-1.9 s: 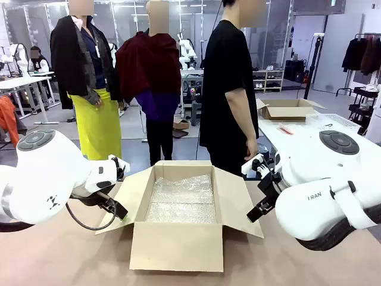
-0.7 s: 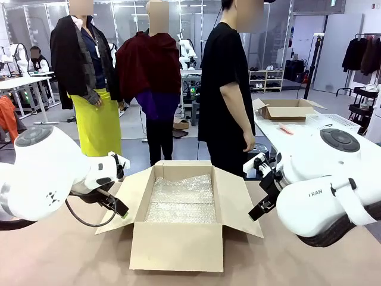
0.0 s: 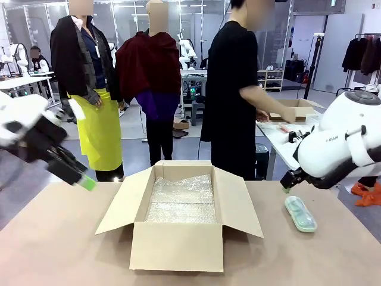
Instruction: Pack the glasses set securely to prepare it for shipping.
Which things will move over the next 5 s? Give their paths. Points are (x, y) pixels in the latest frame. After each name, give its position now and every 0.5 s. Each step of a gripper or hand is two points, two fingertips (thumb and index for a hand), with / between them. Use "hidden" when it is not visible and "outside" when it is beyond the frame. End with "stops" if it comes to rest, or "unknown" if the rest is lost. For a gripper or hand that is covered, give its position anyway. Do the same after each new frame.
green glasses case: (301, 214) (301, 214) (301, 214) (301, 214) (301, 214) (301, 214) (299, 204) (281, 177) (237, 180) (192, 181) (187, 183)
pink glasses case: (288, 129) (288, 129) (286, 123) (285, 117) (280, 113) (272, 111) (273, 109) hidden hidden hidden hidden
hand on the left: (296, 117)/(293, 123) (332, 116)/(332, 122) (316, 113)/(314, 118) (300, 109)/(296, 115) (284, 107)/(280, 112) (275, 105)/(271, 110) (282, 101)/(279, 107) (286, 109)/(284, 115) outside (286, 111)/(277, 118) outside
hand on the right: (267, 116)/(267, 122) (284, 122)/(288, 131) (283, 117)/(286, 126) (281, 113)/(284, 121) (274, 110)/(277, 116) (264, 107)/(267, 114) (268, 105)/(270, 110) (279, 100)/(282, 105) outside outside outside
robot's left gripper: (97, 189)/(89, 174) (40, 158)/(48, 132) stops
robot's right gripper: (307, 183)/(284, 191) (315, 197)/(292, 202) (316, 208)/(293, 210) (308, 214)/(285, 214) (305, 217)/(287, 217) (302, 216)/(290, 216) (303, 200)/(287, 202) (282, 176)/(270, 184) (233, 179)/(230, 190) (191, 180)/(191, 191) (183, 182)/(184, 191)

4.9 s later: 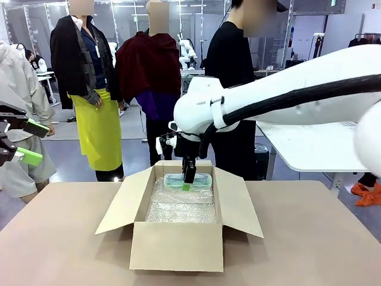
green glasses case: (188, 182) (183, 187) (183, 197) stops
pink glasses case: hidden hidden hidden hidden hidden hidden (292, 189) (296, 203) stops
hand on the left: outside outside outside outside outside (285, 154)/(286, 164) (289, 179)/(291, 188) (295, 196)/(299, 207) (296, 184)/(299, 195) (263, 170)/(259, 176) (250, 156)/(241, 160)
hand on the right: outside (268, 97)/(271, 101) (268, 101)/(271, 105) (270, 100)/(273, 104) (267, 101)/(270, 105) (262, 101)/(265, 107) (271, 119)/(268, 124) (274, 123)/(270, 128) (271, 119)/(268, 124) (270, 115)/(266, 120) (269, 110)/(265, 116)
robot's right gripper: (184, 181)/(184, 190) (180, 187)/(180, 196) (181, 187)/(180, 198) (179, 184)/(178, 195) (180, 185)/(179, 196) (180, 184)/(179, 196) (198, 168)/(193, 177) (238, 163)/(226, 172) (286, 175)/(271, 183) (321, 191)/(303, 199) (338, 203)/(315, 207)

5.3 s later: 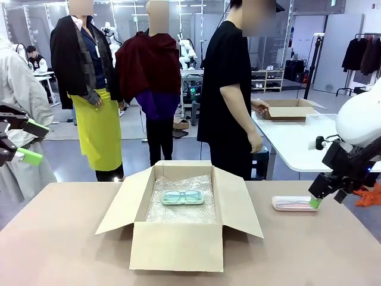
loose bubble wrap sheet: (288, 145) (287, 145) (279, 145) (264, 143) (262, 140) (274, 138) (292, 142) (300, 147) (299, 146) (295, 144) (295, 136)
hand on the left: (260, 148)/(252, 153) (282, 140)/(289, 146) (278, 137)/(277, 143) (269, 125)/(266, 130) (261, 134)/(255, 139) (283, 139)/(280, 145) (317, 144)/(317, 152) (328, 151)/(327, 159) (321, 147)/(321, 154) (311, 138)/(312, 144) (308, 118)/(307, 123)
hand on the right: (268, 106)/(267, 112) (268, 110)/(268, 116) (268, 110)/(268, 117) (268, 112)/(268, 118) (265, 114)/(266, 119) outside outside outside outside (286, 105)/(281, 113) outside
robot's right gripper: (337, 203)/(313, 206) (337, 204)/(313, 207) (324, 193)/(301, 194) (317, 183)/(296, 186) (314, 177)/(301, 184) (300, 177)/(304, 190) (295, 187)/(304, 200) (295, 188)/(303, 201) (292, 190)/(300, 204) (292, 198)/(300, 212) (292, 201)/(299, 213)

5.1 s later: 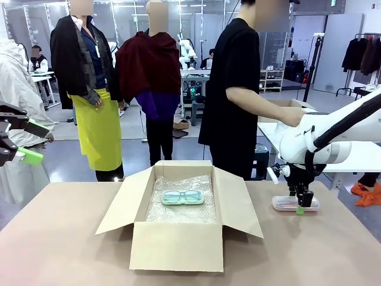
pink glasses case: (296, 204) (297, 203) (303, 186) (297, 172) (263, 164) (227, 167) (211, 180) (194, 192) (186, 204) (189, 211) (189, 211)
open brown cardboard box: (284, 111) (280, 111) (283, 113) (290, 122) (294, 125) (295, 125) hidden hidden hidden hidden hidden
loose bubble wrap sheet: (295, 133) (308, 110) (322, 85) (318, 98) (309, 103) (302, 98) hidden hidden hidden hidden hidden
hand on the left: (307, 113)/(307, 119) (319, 93)/(317, 98) (324, 73)/(321, 78) outside outside outside outside outside outside outside outside
hand on the right: outside outside (266, 103)/(263, 109) (268, 107)/(265, 114) (276, 105)/(276, 115) (283, 100)/(286, 113) outside outside outside outside outside
robot's right gripper: (292, 203)/(298, 213) (293, 204)/(297, 211) (298, 189)/(304, 198) (298, 170)/(304, 178) (262, 159)/(265, 167) (218, 167)/(218, 175) (190, 182)/(189, 190) (185, 196)/(183, 204) (187, 205)/(185, 214) (192, 205)/(189, 216) (193, 196)/(191, 209)

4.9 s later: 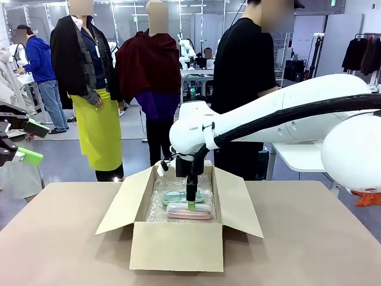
hand on the left: outside outside outside outside outside (263, 111)/(258, 117) (257, 129)/(251, 133) (247, 155)/(238, 157) (252, 161)/(242, 163) (258, 159)/(249, 162) (260, 161)/(250, 164)
hand on the right: outside outside outside outside (266, 34)/(271, 30) (258, 32)/(263, 28) (254, 30)/(258, 24) outside outside outside outside
robot's left gripper: (42, 161)/(49, 134) (42, 161)/(49, 134) (42, 161)/(49, 134) (42, 161)/(49, 134) (43, 158)/(49, 134) (56, 141)/(52, 132) (69, 151)/(58, 151) (78, 165)/(64, 171) (78, 168)/(64, 175) (79, 170)/(64, 178) (90, 183)/(77, 196)
robot's right gripper: (193, 197)/(190, 209) (194, 196)/(191, 208) (194, 196)/(191, 208) (194, 196)/(191, 208) (195, 191)/(193, 203) (210, 167)/(205, 179) (251, 159)/(243, 170) (296, 165)/(285, 176) (302, 165)/(291, 176) stops

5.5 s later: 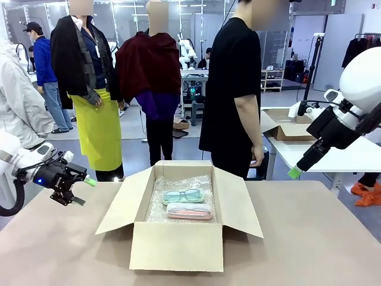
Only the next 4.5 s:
green glasses case: (183, 197) (183, 197) (183, 197) (183, 197) (183, 197) (183, 197) (183, 197) (177, 197) (151, 198) (126, 200)
pink glasses case: (189, 211) (189, 211) (189, 211) (189, 211) (189, 211) (189, 211) (189, 211) (183, 211) (155, 212) (127, 215)
open cardboard box lined with bubble wrap: (180, 214) (180, 214) (180, 214) (180, 214) (180, 214) (179, 214) (178, 214) (171, 215) (139, 216) (108, 217)
hand on the left: (261, 163)/(251, 166) (260, 163)/(249, 166) (259, 163)/(248, 166) (259, 162)/(248, 165) (259, 162)/(248, 165) (258, 161)/(248, 164) (259, 159)/(250, 161) (262, 151)/(254, 155) (272, 128)/(271, 135) (273, 126)/(270, 133)
robot's left gripper: (96, 186)/(86, 203) (104, 193)/(95, 211) (112, 196)/(106, 217) (116, 191)/(113, 212) (119, 191)/(118, 208) (120, 196)/(120, 203) (120, 198)/(120, 199) (117, 198)/(117, 199) (85, 196)/(85, 197) (52, 197)/(52, 198)

